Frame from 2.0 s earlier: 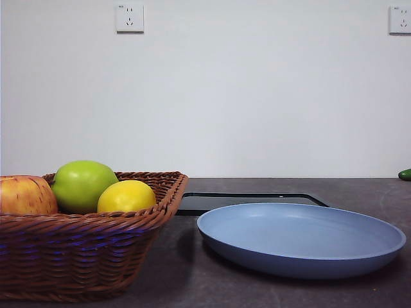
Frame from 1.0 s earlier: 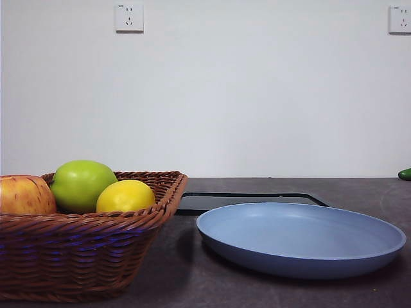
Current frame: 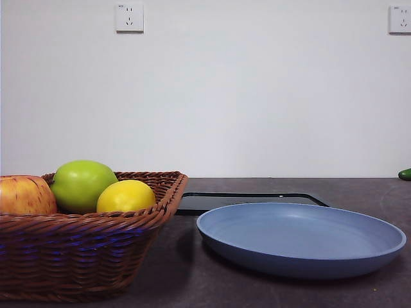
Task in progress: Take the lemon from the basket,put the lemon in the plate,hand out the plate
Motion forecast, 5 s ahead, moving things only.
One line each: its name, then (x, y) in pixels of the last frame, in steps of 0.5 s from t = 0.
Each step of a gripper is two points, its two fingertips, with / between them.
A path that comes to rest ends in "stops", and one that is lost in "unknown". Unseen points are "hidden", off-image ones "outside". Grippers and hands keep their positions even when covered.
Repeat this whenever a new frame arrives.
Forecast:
yellow lemon: (127, 203) (127, 203) (127, 203) (127, 203) (127, 203) (125, 203) (121, 203) (125, 186) (190, 95) (214, 100) (220, 131)
blue plate: (301, 239) (301, 239) (301, 239) (310, 241) (318, 190) (311, 158) (324, 158) (329, 158) (262, 147) (233, 150) (236, 161)
left gripper: outside (13, 56)/(10, 61) (13, 56)/(10, 61) (22, 46)/(3, 68) (53, 24)/(15, 76) (99, 85)/(51, 115) (138, 180)/(80, 191) (152, 187)/(102, 186) (218, 88)/(169, 108) (244, 99)/(192, 113) (242, 79)/(194, 99)
right gripper: outside (387, 172)/(410, 181) (372, 229)/(400, 237) (387, 233)/(394, 238) (396, 181)/(401, 185) (385, 153)/(391, 157) (395, 154)/(402, 158) (399, 154)/(405, 158) (342, 142)/(348, 147) (318, 143)/(324, 148) (319, 151)/(326, 155)

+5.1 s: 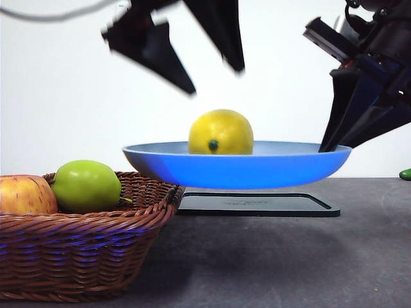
yellow lemon: (221, 137) (231, 157) (236, 177) (244, 183) stops
blue plate: (237, 164) (247, 174) (249, 187) (255, 193) stops
left gripper: (241, 71)/(194, 93) outside outside outside outside outside (14, 37)/(10, 41) outside outside outside outside
right gripper: (319, 153)/(326, 157) (314, 165)/(320, 168) (300, 182)/(305, 185) (300, 187)/(318, 195) (325, 81)/(344, 90) (301, 0)/(322, 15) outside (319, 52)/(322, 57) stops

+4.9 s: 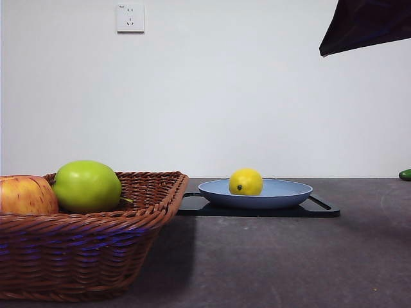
right gripper: (320, 51)/(323, 56) (320, 51)/(323, 56) (320, 51)/(323, 56) (320, 49)/(323, 55) (333, 46)/(336, 52) (385, 73)/(388, 79) outside outside outside outside outside

